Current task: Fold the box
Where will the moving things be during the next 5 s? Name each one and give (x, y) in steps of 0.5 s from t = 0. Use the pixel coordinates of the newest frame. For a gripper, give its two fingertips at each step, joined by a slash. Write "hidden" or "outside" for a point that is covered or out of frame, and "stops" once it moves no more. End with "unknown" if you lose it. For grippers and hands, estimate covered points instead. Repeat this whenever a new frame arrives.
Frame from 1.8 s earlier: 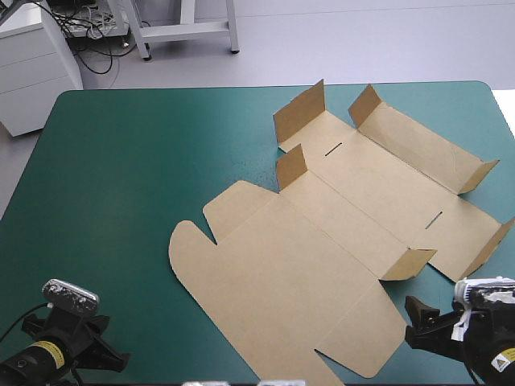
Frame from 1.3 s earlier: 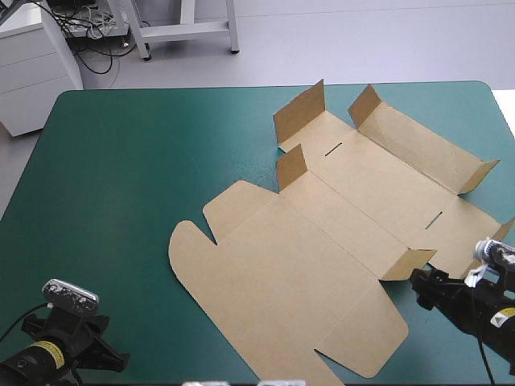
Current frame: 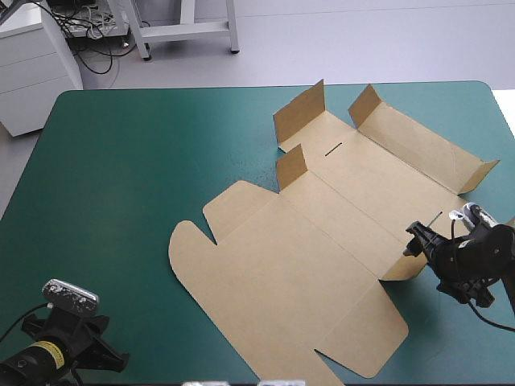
brown cardboard box: (335, 228) (335, 229) (333, 233) (334, 233) (343, 224) (360, 208) (324, 201) (284, 205) (265, 215) (265, 229) (265, 243)
right gripper: (404, 254)/(420, 244) (405, 262)/(415, 255) (406, 264)/(409, 261) (408, 256)/(411, 254) (419, 215)/(423, 213) (417, 161)/(421, 160) (361, 142)/(364, 140) (300, 134)/(302, 131) (270, 141)/(271, 138) (266, 158)/(267, 154) (262, 174)/(262, 170)

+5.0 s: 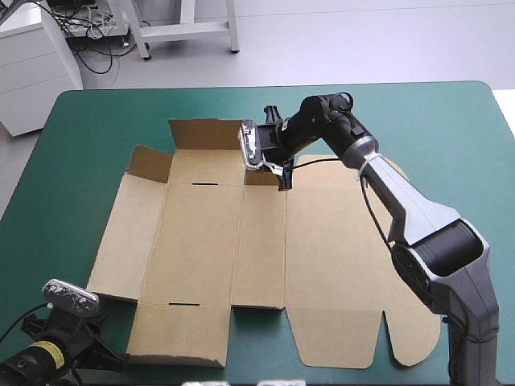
left gripper: (102, 318)/(108, 321) (102, 318)/(108, 321) (92, 311)/(98, 314) (76, 274)/(82, 277) (107, 239)/(112, 242) (147, 232)/(151, 236) (129, 219)/(136, 231) (105, 224)/(111, 228) (102, 234)/(115, 237) (95, 246)/(115, 242) (101, 254)/(120, 247)
right gripper: (262, 175)/(262, 170) (297, 142)/(294, 132) (355, 131)/(353, 125) (388, 172)/(388, 167) (408, 225)/(409, 220) (426, 259)/(429, 254) (422, 274)/(425, 269) (422, 270)/(425, 265) (422, 268)/(426, 264) stops

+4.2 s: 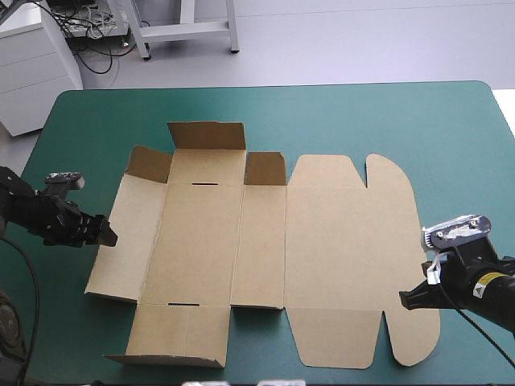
brown cardboard box: (265, 244) (265, 244) (266, 244) (266, 244) (267, 243) (271, 231) (282, 218) (284, 232) (280, 245) (276, 258) (274, 263)
left gripper: (101, 238)/(116, 240) (91, 251)/(114, 243) (108, 256)/(125, 250) (126, 261)/(138, 257) (136, 247)/(142, 245) (147, 195)/(152, 195) (179, 147)/(182, 149) (210, 147)/(212, 150) (220, 153)/(221, 157) (230, 160)/(230, 165) (233, 164)/(233, 169)
right gripper: (422, 268)/(426, 263) (420, 265)/(423, 261) (420, 265)/(423, 261) (419, 265)/(422, 261) (420, 265)/(423, 261) (422, 265)/(425, 260) (428, 263)/(431, 259) (437, 261)/(440, 256) (443, 257)/(446, 252) (450, 253)/(453, 247) (450, 237)/(453, 232)

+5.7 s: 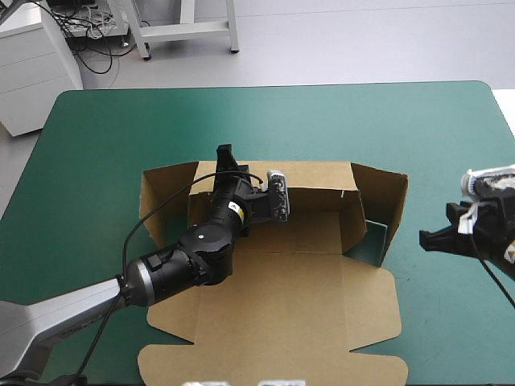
right gripper: (447, 211)/(449, 205) (416, 167)/(417, 162) (389, 133)/(390, 129) (383, 147)/(384, 142) (377, 160)/(377, 155) (371, 178)/(371, 173) (363, 202)/(364, 198) (351, 215)/(350, 210) (330, 218)/(329, 213) (321, 219)/(320, 214) (322, 217)/(333, 210)

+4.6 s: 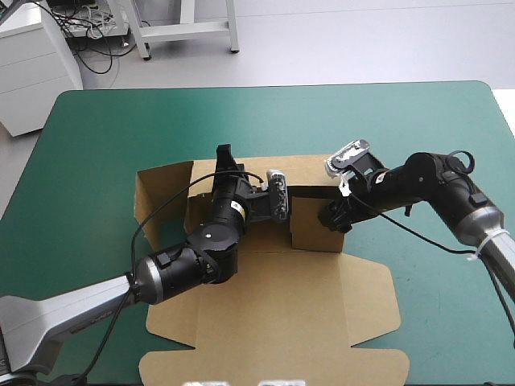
brown cardboard box: (262, 265) (262, 265) (263, 265) (295, 258) (312, 249) (312, 249) (312, 249) (310, 252) (304, 258) (298, 264) (297, 260)
left gripper: (234, 166)/(234, 171) (235, 166)/(235, 171) (235, 166)/(235, 172) (255, 169)/(261, 212) (261, 169)/(271, 221) (207, 159)/(223, 197) (128, 147)/(138, 165) (83, 150)/(90, 155) (86, 173)/(93, 177) (89, 197)/(96, 200) (90, 201)/(97, 204)
right gripper: (319, 219)/(319, 214) (323, 216)/(339, 208) (332, 213)/(344, 207) (349, 195)/(355, 193) (360, 187)/(367, 185) (360, 187)/(367, 185) (360, 187)/(367, 185) (360, 188)/(367, 187) (359, 192)/(366, 191) (358, 196)/(365, 195) (353, 185)/(361, 183)

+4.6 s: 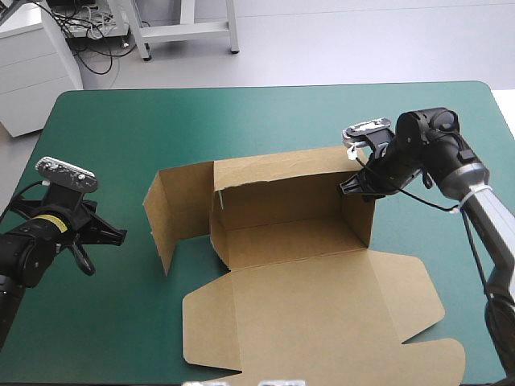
brown cardboard box: (297, 265) (297, 258) (296, 251) (296, 244) (296, 244) (298, 243) (314, 249) (332, 212) (349, 202) (348, 207) (340, 208)
left gripper: (90, 202)/(97, 205) (90, 201)/(97, 204) (90, 200)/(97, 203) (90, 199)/(97, 203) (90, 199)/(97, 203) (90, 199)/(97, 203) (92, 201)/(98, 203) (93, 201)/(99, 203) (108, 193)/(119, 201) (143, 187)/(156, 203) (169, 184)/(172, 188)
right gripper: (357, 197)/(365, 195) (352, 181)/(361, 179) (347, 165)/(356, 163) (341, 149)/(352, 147) (332, 171)/(359, 166) (342, 173)/(355, 170) (349, 170)/(356, 167) (388, 127)/(393, 125) (420, 116)/(426, 114) (425, 125)/(431, 123) (413, 126)/(419, 124)

